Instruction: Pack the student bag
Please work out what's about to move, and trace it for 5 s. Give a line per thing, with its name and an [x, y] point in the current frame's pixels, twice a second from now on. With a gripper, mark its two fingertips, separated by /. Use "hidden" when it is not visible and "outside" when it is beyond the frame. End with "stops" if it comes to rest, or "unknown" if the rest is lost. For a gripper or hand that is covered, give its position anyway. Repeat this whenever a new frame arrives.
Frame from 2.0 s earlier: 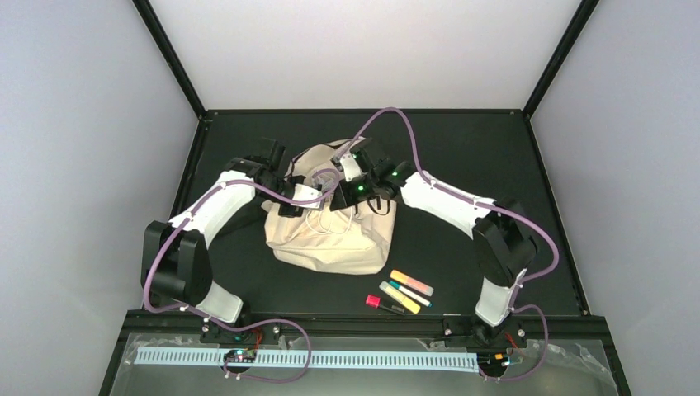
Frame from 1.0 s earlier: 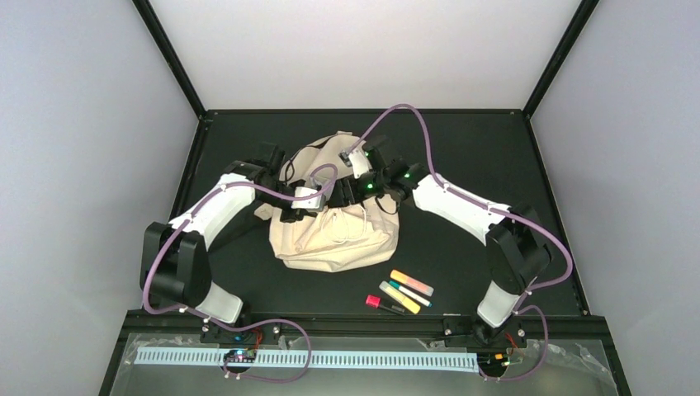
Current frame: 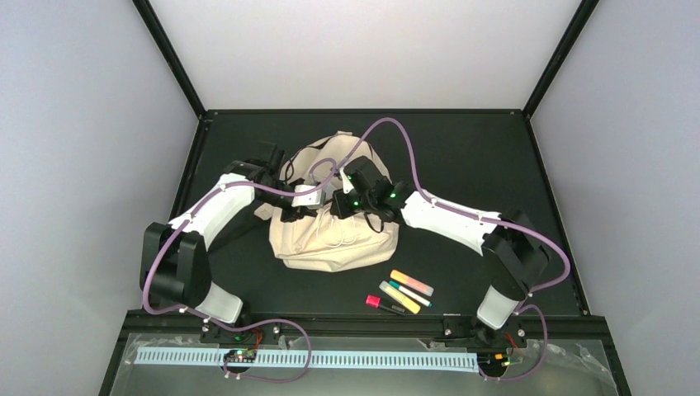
beige backpack: [334, 206] [334, 206] [334, 206] [334, 206] [334, 206] [334, 209] [333, 215] stops
right gripper: [330, 211]/[334, 216] [336, 184]/[338, 187] [331, 156]/[332, 160] [319, 134]/[320, 138] [324, 152]/[326, 157] [330, 197]/[334, 201] [329, 216]/[333, 219] [331, 186]/[337, 190] [321, 177]/[327, 181] [330, 208]/[334, 212] [324, 209]/[330, 213]

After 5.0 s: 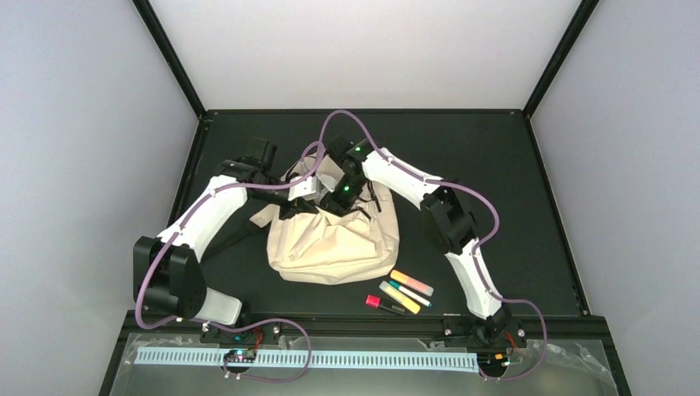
beige backpack: [332, 220] [338, 229] [338, 226] [339, 222] [339, 216] [337, 206] [337, 206] [337, 210] [338, 225] stops
white charger with cable: [327, 198] [340, 207] [339, 205] [334, 200] [330, 196] [325, 194] [325, 194] [328, 205] [330, 220] [334, 222] hidden
orange highlighter: [411, 282] [419, 289] [419, 289] stops
left gripper: [316, 212]/[317, 209] [315, 220]/[316, 217] [291, 205]/[313, 201] [300, 188]/[312, 187] [297, 191]/[305, 190] [272, 237]/[283, 230] [271, 187]/[282, 185] [281, 205]/[285, 202] [289, 217]/[291, 213] [293, 218]/[295, 214] [295, 219]/[296, 216]
right gripper: [324, 209]/[329, 213] [338, 198]/[347, 202] [372, 215]/[379, 220] [376, 220]/[381, 224] [376, 201]/[381, 206] [369, 129]/[373, 141] [379, 203]/[382, 211] [387, 175]/[389, 183] [328, 188]/[338, 199] [323, 231]/[331, 237] [348, 222]/[356, 227]

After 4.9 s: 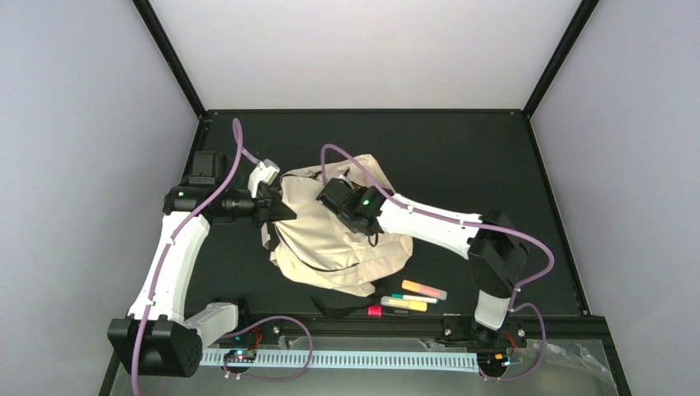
orange highlighter: [424, 290] [424, 290] [424, 290] [424, 290] [424, 290] [424, 290] [424, 290] [424, 290] [426, 288] [430, 283] [432, 278]
right gripper: [348, 222]/[355, 228] [349, 219]/[358, 225] [357, 191]/[366, 202] [362, 210]/[368, 219] [356, 214]/[363, 223] [370, 219]/[377, 229] [383, 225]/[391, 234] [402, 257]/[414, 258] [416, 284]/[430, 276] [418, 276]/[428, 271] [423, 271]/[432, 268]

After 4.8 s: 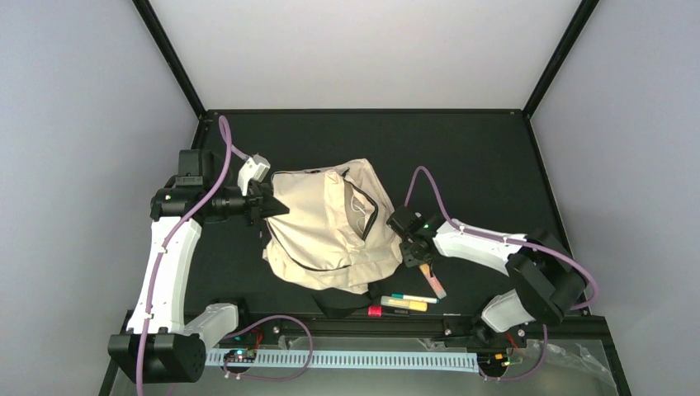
orange highlighter: [433, 280] [431, 275] [428, 270] [384, 217] hidden hidden [355, 221] stops
black highlighter with pink cap: [388, 312] [388, 312] [388, 312] [388, 312] [388, 312] [388, 312] [388, 312] hidden hidden hidden [365, 270]
right gripper: [423, 271]/[432, 268] [423, 270]/[432, 268] [422, 269]/[432, 267] [380, 223]/[389, 221] [351, 214]/[361, 211] [377, 258]/[388, 251] [394, 301]/[404, 290] [388, 315]/[393, 302] [385, 317]/[387, 306] [384, 316]/[386, 307] [368, 288]/[375, 282]

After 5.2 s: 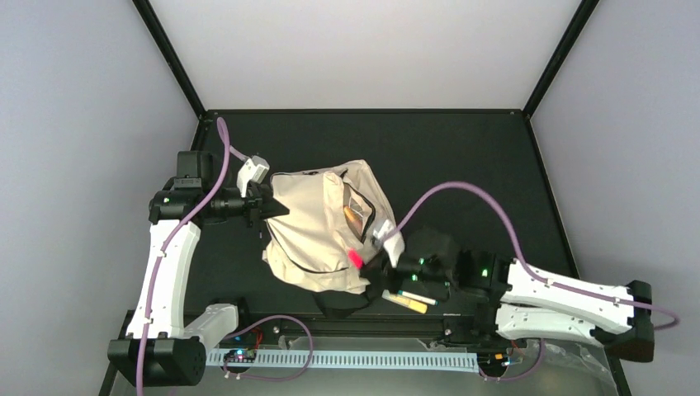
black highlighter with pink cap: [365, 270] [361, 250] [356, 231] stops
yellow highlighter: [405, 301] [405, 301] [405, 301] [405, 301] [404, 302] [402, 300] [388, 278] [367, 242] [353, 219] stops
right gripper: [361, 275]/[370, 269] [373, 264]/[383, 265] [386, 254]/[396, 260] [395, 293]/[406, 285] [398, 305]/[405, 295] [397, 302]/[404, 295] [384, 281]/[392, 275] [363, 247]/[372, 240] [361, 238]/[370, 231] [393, 275]/[402, 267] [411, 291]/[418, 286]

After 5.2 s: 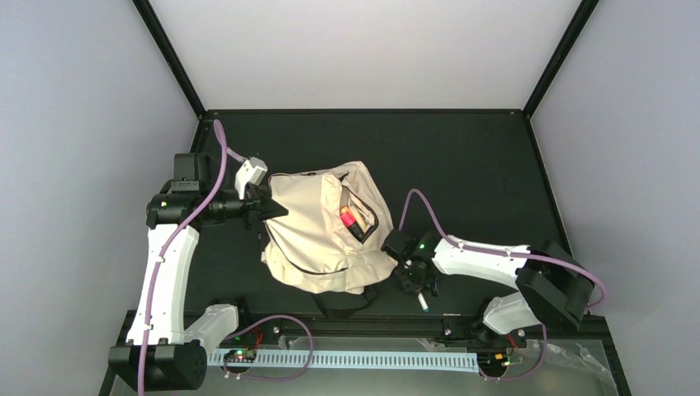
beige backpack: [330, 228] [330, 228] [330, 228] [330, 228] [330, 228] [327, 228] [325, 223] [323, 218] [321, 223] [319, 236] [319, 241]
black highlighter with pink cap: [353, 228] [353, 228] [353, 228] [353, 228] [352, 228] [348, 228] [341, 227] [335, 224] [335, 227] [334, 236] [332, 241]
yellow highlighter: [352, 220] [352, 220] [352, 220] [352, 220] [352, 220] hidden hidden hidden hidden [340, 230] [339, 235]
white pen with teal cap: [418, 290] [390, 231] [370, 199] [362, 208] [355, 217] [351, 218] hidden hidden hidden [343, 229] [341, 235]
left gripper: [288, 213]/[288, 210] [288, 213]/[288, 210] [287, 213]/[287, 210] [287, 213]/[287, 209] [287, 212]/[287, 209] [289, 205]/[290, 202] [289, 173]/[295, 167] [296, 141]/[309, 132] [312, 171]/[324, 168] [299, 190]/[305, 189] [299, 193]/[304, 190]
right gripper: [415, 290]/[420, 288] [388, 237]/[394, 235] [368, 206]/[374, 204] [358, 211]/[366, 207] [348, 215]/[358, 211] [352, 223]/[359, 223] [354, 227]/[359, 230] [354, 229]/[359, 231] [355, 229]/[361, 231] [354, 216]/[359, 219] [349, 194]/[352, 197]

